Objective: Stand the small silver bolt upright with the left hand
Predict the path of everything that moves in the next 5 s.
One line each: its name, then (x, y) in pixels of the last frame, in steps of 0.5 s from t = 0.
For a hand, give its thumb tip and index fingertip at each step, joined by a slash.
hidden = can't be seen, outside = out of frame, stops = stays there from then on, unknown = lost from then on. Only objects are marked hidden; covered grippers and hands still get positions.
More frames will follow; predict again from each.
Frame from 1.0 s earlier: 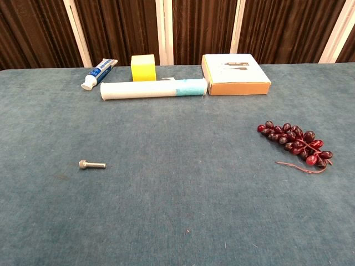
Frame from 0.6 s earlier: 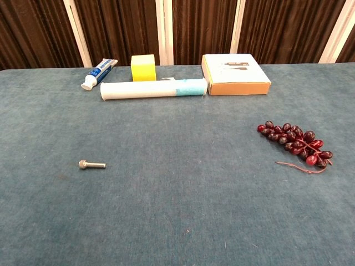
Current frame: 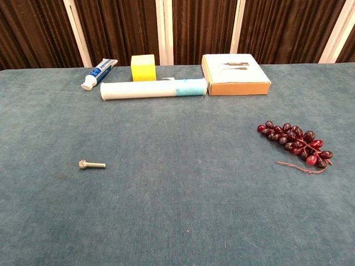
left robot hand: outside outside (19, 136)/(40, 105) (54, 153)/(70, 127) (81, 163)/(92, 141) (96, 170)/(104, 151) (103, 174)/(109, 160) (106, 172)/(109, 165) (103, 171)/(106, 165) stops

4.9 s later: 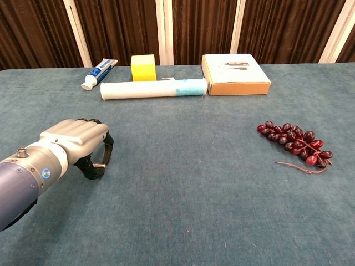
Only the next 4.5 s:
small silver bolt: (92, 165) (95, 161) (97, 156) (99, 155) (96, 160) (91, 165) stops
left robot hand: (103, 170)/(105, 165) (103, 165)/(105, 160) (102, 158)/(104, 151) (103, 153)/(103, 147) (97, 156)/(99, 150) (91, 161)/(94, 155) (80, 163)/(98, 148) (52, 134)/(75, 99) outside outside

